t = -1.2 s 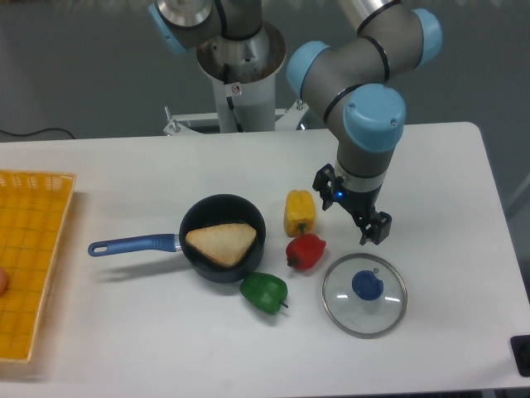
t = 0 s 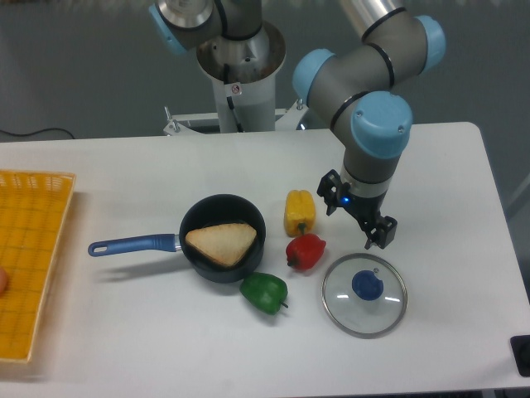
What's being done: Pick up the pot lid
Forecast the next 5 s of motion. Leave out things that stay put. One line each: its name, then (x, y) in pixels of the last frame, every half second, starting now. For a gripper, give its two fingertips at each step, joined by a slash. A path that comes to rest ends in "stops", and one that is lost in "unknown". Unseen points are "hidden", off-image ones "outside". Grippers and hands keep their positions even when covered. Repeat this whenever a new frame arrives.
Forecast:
gripper: (368, 244)/(332, 214) (384, 261)/(348, 230) (399, 273)/(360, 245) (401, 281)/(360, 259) (399, 285)/(357, 265) (389, 291)/(347, 271) (388, 295)/(347, 275) (387, 296)/(346, 276) (385, 297)/(346, 277) (379, 296)/(348, 279) (375, 293)/(353, 281)

